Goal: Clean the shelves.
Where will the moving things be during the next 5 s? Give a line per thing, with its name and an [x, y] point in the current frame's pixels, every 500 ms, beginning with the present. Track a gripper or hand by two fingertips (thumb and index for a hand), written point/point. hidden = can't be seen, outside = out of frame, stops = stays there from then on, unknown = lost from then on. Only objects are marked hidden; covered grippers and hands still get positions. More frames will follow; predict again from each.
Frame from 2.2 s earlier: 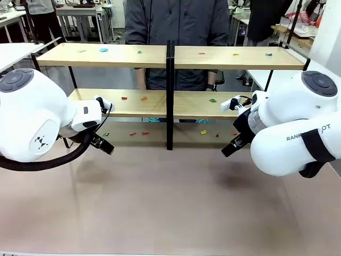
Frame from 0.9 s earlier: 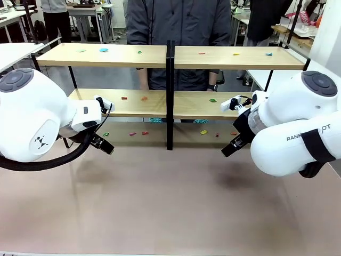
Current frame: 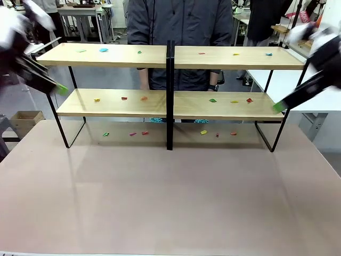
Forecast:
turquoise microfiber duster: [201, 121] [201, 121] [201, 121] [198, 108] [192, 73] [193, 31] [201, 4] [214, 1] [219, 1] [244, 2] [259, 5]
hand on the right: [205, 107]/[207, 115] [205, 107]/[208, 115] [205, 105]/[207, 113] [202, 92]/[206, 102] [200, 63]/[203, 72] [202, 24]/[199, 30] [209, 1]/[203, 3] [219, 0]/[214, 0] [224, 2]/[221, 0] [223, 7]/[218, 10] [221, 12]/[217, 16]
robot's left gripper: [58, 91]/[38, 70] [30, 76]/[14, 52] outside outside outside outside outside [3, 47]/outside stops
robot's right gripper: [298, 94]/[278, 106] [332, 82]/[311, 90] outside outside outside/[339, 73] outside outside outside outside outside outside

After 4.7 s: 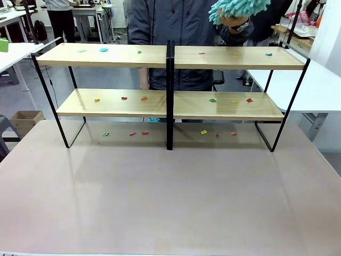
hand on the left: [151, 108]/[147, 115] [151, 108]/[148, 115] [151, 108]/[148, 115] [151, 108]/[148, 115] [152, 108]/[148, 115] [154, 108]/[150, 115] [157, 106]/[153, 113] [159, 105]/[156, 112] [162, 103]/[158, 110] [165, 102]/[161, 109] [168, 101]/[164, 108]
hand on the right: [222, 10]/[217, 14] [221, 13]/[216, 17] [220, 12]/[215, 15] [218, 11]/[214, 14] [218, 12]/[214, 15] [220, 11]/[216, 14] [217, 23]/[214, 27] [214, 35]/[212, 40] [211, 47]/[209, 53] [208, 59]/[207, 65] [206, 71]/[205, 78]
robot's right gripper: outside outside [335, 15]/outside [266, 20]/outside [267, 21]/outside [261, 7]/outside [258, 5]/[258, 4] [260, 8]/[259, 2] outside outside outside

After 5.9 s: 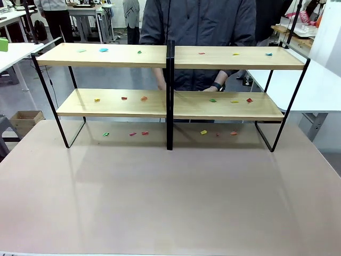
turquoise microfiber duster: hidden [308, 114] [308, 136] [320, 128] [334, 96] [336, 91] [335, 94] [335, 94] [331, 114] [315, 209] [244, 177]
turquoise microfiber duster: hidden [198, 99] [184, 92] [177, 64] [164, 21] [156, 21] [150, 33] [123, 33] [88, 30] [70, 29] [70, 29]
pale green paper scrap: [82, 51] [82, 51] [82, 51] [82, 51] [82, 51] [82, 51] [82, 51] [82, 51] hidden hidden [64, 146]
hand on the left: [173, 98]/[169, 105] [187, 76]/[183, 87] [174, 58]/[170, 68] [160, 39]/[159, 46] [147, 11]/[145, 20] [146, 8]/[141, 19] [148, 12]/[139, 24] [134, 15]/[126, 20] [109, 14]/[103, 15] [96, 13]/[89, 13] [95, 15]/[88, 13]
hand on the right: [200, 92]/[201, 101] [193, 90]/[196, 98] [197, 94]/[200, 102] [211, 100]/[213, 109] stops
robot's right gripper: outside outside outside outside outside outside outside outside outside outside [326, 208]/[325, 209]

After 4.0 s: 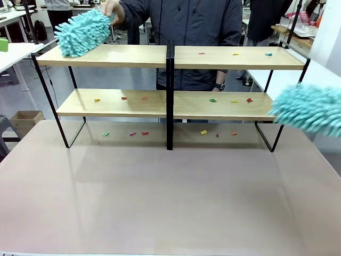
turquoise microfiber duster: [331, 114] [315, 209] [244, 177] [200, 148] [168, 120] [155, 100] [149, 104] [143, 108] [125, 103] [103, 103] [112, 107]
turquoise microfiber duster: [88, 30] [70, 29] [70, 29] [68, 18] [75, 10] [110, 21] [92, 24] [73, 28] [78, 17] hidden hidden
yellow paper scrap: [97, 100] [97, 100] [97, 100] [97, 100] [97, 100] [97, 100] [97, 100] [97, 100] [96, 100] [77, 104] [65, 116]
red paper scrap: [124, 98] [124, 98] [124, 98] hidden hidden [124, 98] [124, 98] [124, 98] [109, 98] hidden hidden
orange paper scrap: [144, 99] [144, 99] [144, 99] hidden hidden hidden hidden hidden hidden [67, 110] [61, 128]
hand on the left: [109, 14]/[103, 15] [96, 13]/[89, 13] [95, 15]/[88, 13] [95, 9]/[89, 10] [102, 3]/[95, 7] [122, 7]/[114, 9] [110, 10]/[103, 11] [97, 13]/[91, 13] [101, 8]/[95, 10] outside outside
hand on the right: [208, 99]/[210, 108] [208, 99]/[210, 108] [209, 100]/[211, 109] outside outside outside outside outside outside [220, 103]/[222, 112] [218, 105]/[220, 113]
robot's right gripper: outside outside [326, 208]/[325, 209] [194, 148]/[190, 149] [189, 139]/[185, 139] [169, 120]/[165, 120] [158, 129]/[154, 129] [148, 132]/[144, 132] [135, 125]/[131, 125] [113, 119]/[109, 120] [116, 129]/[113, 130]

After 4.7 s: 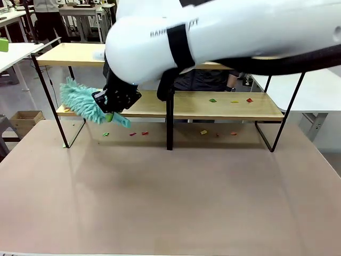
turquoise microfiber duster: [93, 105] [125, 109] [158, 113] [191, 117] [237, 76] [279, 38] [305, 17] [321, 4] stops
turquoise microfiber duster: hidden hidden hidden hidden hidden hidden hidden [184, 87] [181, 38] [178, 28] [188, 36]
yellow paper scrap: [65, 107] [65, 122] [65, 137] [64, 151] stops
orange paper scrap: [67, 110] [57, 140] [48, 170] [39, 199] stops
hand on the left: outside outside outside outside outside [155, 107]/[153, 116] [163, 89]/[160, 96] [167, 55]/[163, 62] [170, 21]/[164, 30] [181, 9]/[170, 22] [194, 15]/[184, 24]
hand on the right: [220, 103]/[222, 112] [217, 106]/[219, 114] [215, 108]/[217, 117] [212, 111]/[214, 119] [211, 111]/[213, 119] [212, 110]/[214, 118] [218, 107]/[220, 116] [219, 106]/[221, 114] [221, 106]/[223, 114] [223, 105]/[225, 113] [224, 105]/[226, 113]
robot's right gripper: [109, 120]/[105, 121] [130, 129]/[127, 130] [158, 131]/[156, 132] [224, 137]/[222, 137] [234, 125]/[232, 124] [317, 54]/[316, 51] outside outside outside outside outside

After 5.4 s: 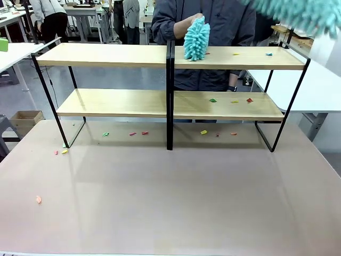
turquoise microfiber duster: [322, 13] [288, 119] [273, 134] [255, 126] [244, 123] [235, 118] [229, 110] [233, 109] [258, 112] [269, 112] [266, 112]
turquoise microfiber duster: [198, 37] [222, 38] [245, 38] [259, 38] [268, 38] [264, 45] [241, 65] hidden hidden hidden hidden
red paper scrap: [207, 53] hidden hidden hidden hidden hidden [266, 125] hidden hidden hidden hidden
teal paper scrap: [269, 54] [269, 54] [269, 54] hidden hidden hidden [290, 124] [290, 124] hidden hidden hidden
hand on the left: [202, 15]/[194, 25] [216, 19]/[211, 33] [232, 22]/[228, 35] [243, 24]/[240, 34] [247, 24]/[245, 33] [240, 33]/[238, 42] [215, 56]/[214, 64] [176, 92]/[175, 101] [155, 110]/[153, 119] [154, 108]/[152, 117] [155, 103]/[152, 113]
hand on the right: [224, 105]/[226, 113] outside outside [227, 102]/[229, 110] [227, 102]/[229, 110] [227, 101]/[229, 110] outside [220, 107]/[222, 115] [217, 111]/[218, 119] [215, 111]/[215, 119] [213, 107]/[214, 115]
robot's right gripper: outside outside outside [294, 146]/[292, 146] [281, 145]/[279, 145] [254, 137]/[251, 137] [247, 125]/[245, 124] [245, 133]/[242, 133] [277, 134]/[273, 133] [282, 134]/[278, 133] [290, 127]/[285, 126]

